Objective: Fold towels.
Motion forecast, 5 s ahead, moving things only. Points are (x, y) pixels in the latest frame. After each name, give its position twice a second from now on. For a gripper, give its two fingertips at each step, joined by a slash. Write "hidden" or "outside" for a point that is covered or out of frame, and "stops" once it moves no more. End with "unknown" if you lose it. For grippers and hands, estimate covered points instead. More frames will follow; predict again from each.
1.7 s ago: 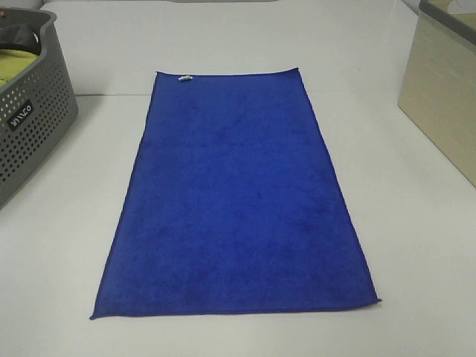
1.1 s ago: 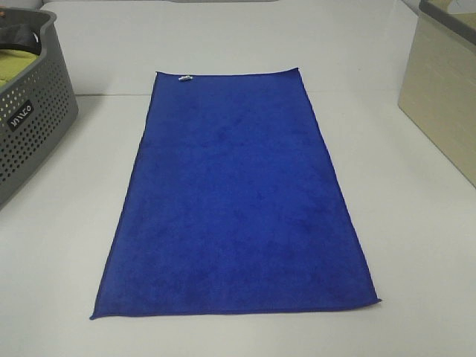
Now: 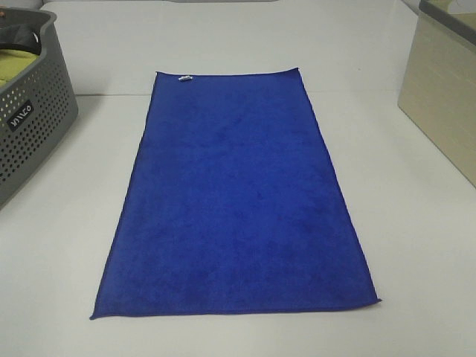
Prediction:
left gripper: outside outside outside outside outside outside (68, 226)/(33, 245) (87, 254)/(48, 271) (112, 271)/(71, 287) (133, 270)/(94, 287) (144, 271)/(117, 285)
right gripper: outside outside outside outside outside outside (428, 202)/(475, 225) (403, 207)/(449, 230) (378, 230)/(424, 254) (355, 251)/(397, 273) (335, 259)/(363, 276)

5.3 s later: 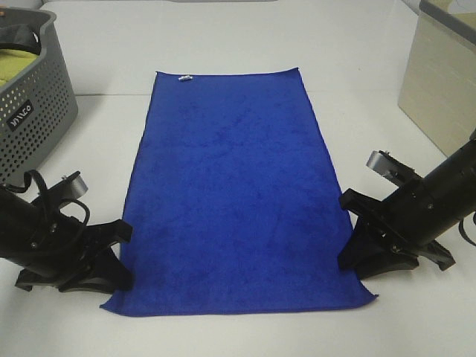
blue towel: (234, 205) (234, 202) (236, 213) (239, 225) (240, 196) (241, 157) (242, 140) (240, 130) (239, 129) (239, 132) (239, 136)
left gripper: (132, 280)/(128, 286) (129, 269)/(126, 274) (116, 287)/(113, 295) (106, 305)/(102, 314) (125, 228)/(122, 236) (158, 127)/(155, 133) (170, 86)/(167, 91) (166, 73)/(163, 78) (167, 78)/(157, 84) (170, 90)/(150, 100) (173, 103)/(144, 116)
right gripper: (341, 263)/(357, 274) (350, 266)/(357, 272) (368, 289)/(372, 294) (379, 294)/(383, 301) (363, 214)/(367, 220) (339, 119)/(343, 124) (327, 86)/(331, 89) (320, 83)/(324, 86) (317, 91)/(329, 94) (315, 104)/(339, 108) (314, 117)/(349, 122)

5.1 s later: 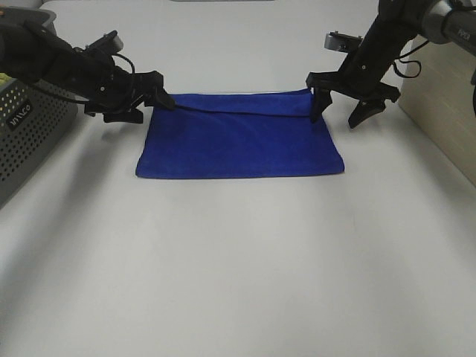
blue towel: (239, 137) (239, 137) (239, 137) (238, 147) (236, 163) (235, 170) (235, 166) (235, 161) (234, 164) stops
left gripper: (174, 106)/(142, 120) (169, 134)/(135, 149) (179, 148)/(139, 158) (173, 168)/(142, 173) (153, 193)/(139, 196) (145, 195)/(140, 197) (150, 170)/(146, 172) (156, 145)/(151, 148) (165, 144)/(141, 149) (164, 151)/(128, 156) (160, 159)/(133, 162)
right gripper: (313, 120)/(352, 126) (323, 129)/(361, 139) (315, 142)/(351, 153) (315, 160)/(342, 167) (330, 183)/(343, 186) (337, 187)/(342, 187) (335, 169)/(340, 169) (333, 151)/(337, 151) (325, 155)/(342, 158) (315, 153)/(352, 162) (310, 151)/(358, 164)

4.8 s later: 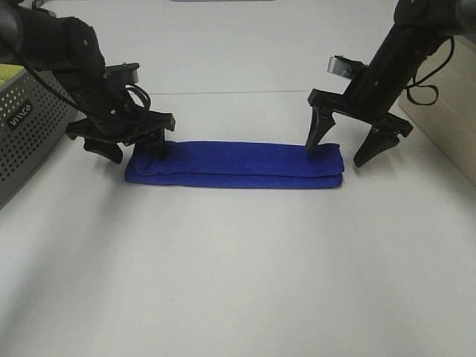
blue towel: (234, 165) (233, 166) (202, 161) (221, 160) (237, 159) (238, 158) stops
left gripper: (163, 157)/(120, 161) (153, 159)/(148, 161) (121, 131)/(117, 132) (194, 131)/(189, 133) (260, 126)/(252, 131) (288, 87)/(260, 107) outside outside outside outside outside
right gripper: (309, 151)/(358, 164) (311, 152)/(359, 164) (311, 152)/(359, 164) (311, 152)/(359, 164) (311, 148)/(360, 161) (315, 123)/(365, 137) (252, 92)/(301, 116) (194, 71)/(240, 104) (217, 98)/(260, 125) (241, 124)/(281, 147) (291, 146)/(327, 166)

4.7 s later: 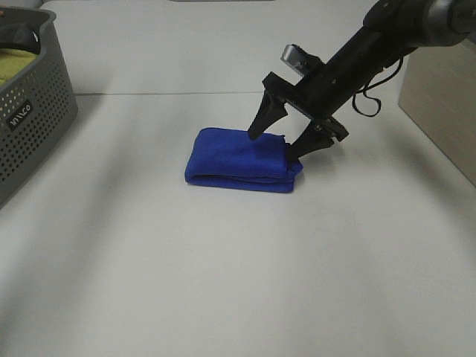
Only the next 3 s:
right gripper: (251, 137)/(290, 157) (325, 154)/(360, 175) (398, 171)/(429, 193) (473, 222)/(475, 242) outside outside outside

